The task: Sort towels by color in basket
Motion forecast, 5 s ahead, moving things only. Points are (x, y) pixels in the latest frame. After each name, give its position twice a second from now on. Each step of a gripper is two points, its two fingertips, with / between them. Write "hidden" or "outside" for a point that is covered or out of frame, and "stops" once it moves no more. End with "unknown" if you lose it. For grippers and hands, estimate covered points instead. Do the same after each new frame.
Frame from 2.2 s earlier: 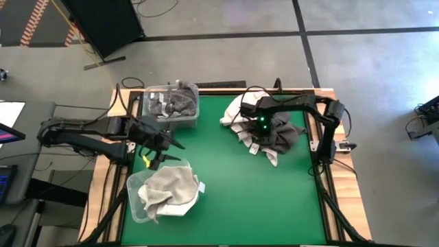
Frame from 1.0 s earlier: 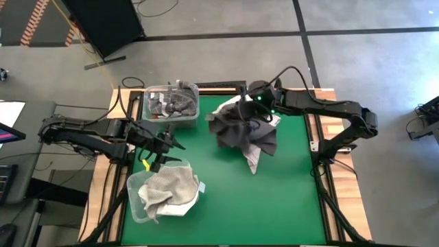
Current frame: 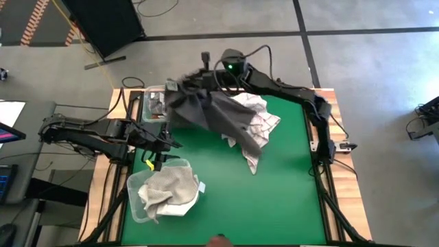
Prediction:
dark grey towel: (207, 112) (200, 112) (201, 113) (203, 115) (203, 115) (203, 115) (203, 115) (203, 115) (203, 115) (200, 114) (194, 110)
robot's left gripper: (182, 147)/(180, 157) (176, 135)/(177, 144) (170, 119)/(174, 128) (176, 113)/(179, 122) (177, 101)/(180, 110) (179, 101)/(182, 109) (178, 100)/(181, 108) (177, 101)/(180, 110) (177, 101)/(181, 109) (177, 101)/(181, 109) (174, 97)/(178, 106)
robot's right gripper: (185, 80)/(184, 79) (179, 69)/(179, 68) (179, 90)/(179, 89) (182, 102)/(182, 101) (184, 109)/(183, 107) (193, 109)/(190, 101) (225, 117)/(221, 107) (218, 126)/(216, 117) (220, 123)/(219, 116) (218, 124)/(218, 124) (195, 101)/(195, 100)

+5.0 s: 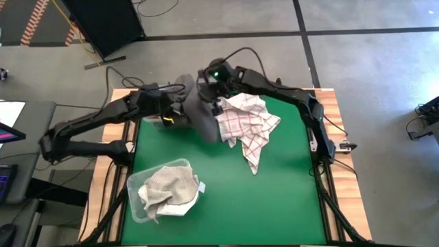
dark grey towel: (194, 110) (182, 106) (183, 108) (183, 108) (180, 103) (176, 98) (174, 98) (173, 100) (172, 102) (171, 104) (170, 105)
robot's left gripper: (174, 97)/(178, 106) (167, 99)/(171, 108) (167, 101)/(171, 110) (184, 107)/(186, 117) (178, 99)/(181, 108) (169, 98)/(173, 105) (168, 104)/(172, 110) (168, 112)/(172, 117) (166, 109)/(170, 115) (159, 100)/(163, 107) (156, 110)/(160, 117)
robot's right gripper: (195, 101)/(195, 100) (181, 85)/(181, 85) (178, 94)/(178, 94) (177, 98)/(177, 97) (181, 97)/(180, 95) (192, 102)/(190, 95) (202, 109)/(200, 102) (210, 114)/(208, 108) (214, 117)/(210, 111) (211, 111)/(206, 104) (196, 113)/(191, 105)

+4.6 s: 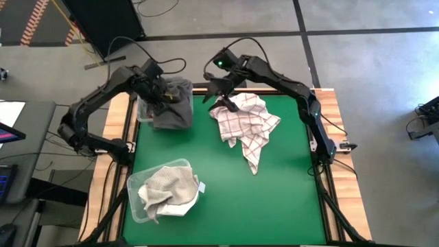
robot's left gripper: (159, 100)/(163, 107) (155, 111)/(159, 118) (157, 105)/(161, 112) (155, 100)/(160, 107) (166, 90)/(169, 98) (178, 92)/(179, 100) (179, 100)/(181, 107) (179, 105)/(181, 112) (172, 95)/(175, 102) (170, 96)/(172, 104) (180, 127)/(180, 136)
robot's right gripper: (209, 112)/(203, 104) (194, 112)/(190, 104) (188, 104)/(185, 95) (180, 97)/(179, 90) (179, 98)/(178, 92) (189, 99)/(188, 94) (204, 105)/(203, 100) (214, 112)/(212, 108) (221, 114)/(220, 109) (237, 112)/(236, 108) (245, 115)/(245, 112)

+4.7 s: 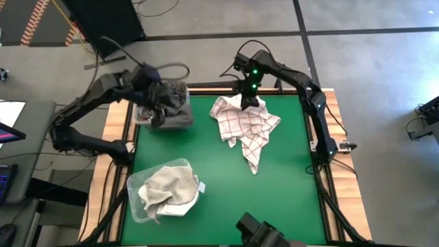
white towel with red checks: (247, 126) (247, 126) (247, 126) (245, 132) (244, 138) (237, 140) (230, 142) (235, 150) (236, 152) (234, 152) (230, 151)
robot's left gripper: (175, 106)/(176, 114) (183, 138)/(182, 147) (190, 158)/(187, 167) (192, 165)/(189, 175) (196, 171)/(191, 181) (196, 171)/(191, 181) (197, 168)/(193, 178) (197, 168)/(193, 178) (197, 168)/(193, 178) (197, 168)/(193, 178) (199, 165)/(195, 175)
robot's right gripper: (243, 112)/(242, 108) (245, 115)/(244, 112) (242, 117)/(242, 113) (243, 131)/(242, 124) (242, 135)/(241, 134) (238, 128)/(238, 128) (236, 129)/(236, 128) (244, 148)/(244, 148) (245, 156)/(242, 149) (243, 163)/(238, 149) (237, 158)/(235, 155)

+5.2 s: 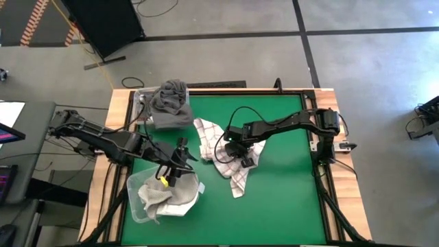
white towel with red checks: (228, 151) (217, 149) (198, 153) (185, 161) (178, 172) (177, 177) stops
robot's left gripper: (198, 162)/(195, 172) (176, 152)/(175, 163) (159, 145)/(159, 155) (148, 135)/(150, 145) (146, 134)/(149, 143) (158, 140)/(159, 150) (171, 162)/(169, 172) (178, 179)/(176, 189) (177, 185)/(175, 195) stops
robot's right gripper: (236, 157)/(235, 156) (221, 151)/(220, 150) (198, 150)/(197, 148) (184, 152)/(183, 150) (172, 165)/(170, 164) (170, 174)/(168, 173) (174, 175)/(172, 174) (178, 176)/(176, 174) (196, 164)/(188, 155) (226, 166)/(220, 158) (219, 172)/(215, 164)

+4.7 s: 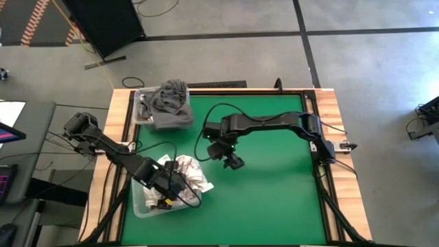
robot's right gripper: (225, 168)/(220, 161) (212, 175)/(208, 166) (204, 184)/(201, 175) (200, 175)/(199, 168) (205, 171)/(205, 171) (225, 178)/(224, 177) (224, 179)/(224, 178) (216, 191)/(211, 180) (202, 189)/(200, 178) (197, 175)/(197, 175) (189, 176)/(189, 175)

